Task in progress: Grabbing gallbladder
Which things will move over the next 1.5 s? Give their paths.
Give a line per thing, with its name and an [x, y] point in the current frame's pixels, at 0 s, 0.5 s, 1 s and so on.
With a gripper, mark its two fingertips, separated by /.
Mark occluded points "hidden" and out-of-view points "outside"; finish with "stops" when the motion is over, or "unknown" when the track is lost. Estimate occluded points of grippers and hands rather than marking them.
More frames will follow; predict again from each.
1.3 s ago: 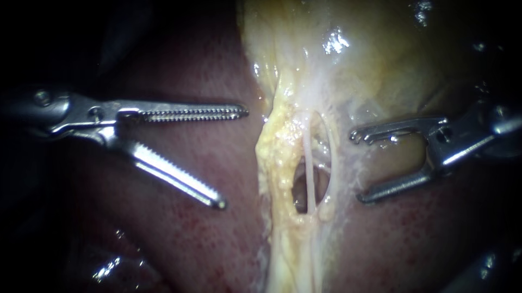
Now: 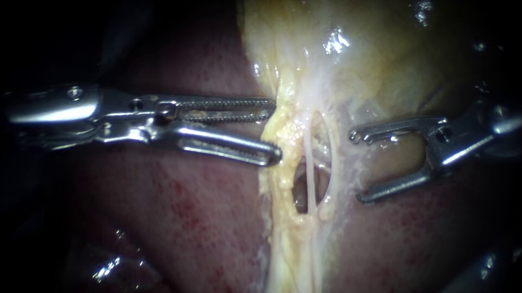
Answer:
left gripper: [277, 108]/[281, 155] [283, 112]/[287, 149] [285, 119]/[288, 140] [286, 125]/[288, 133]

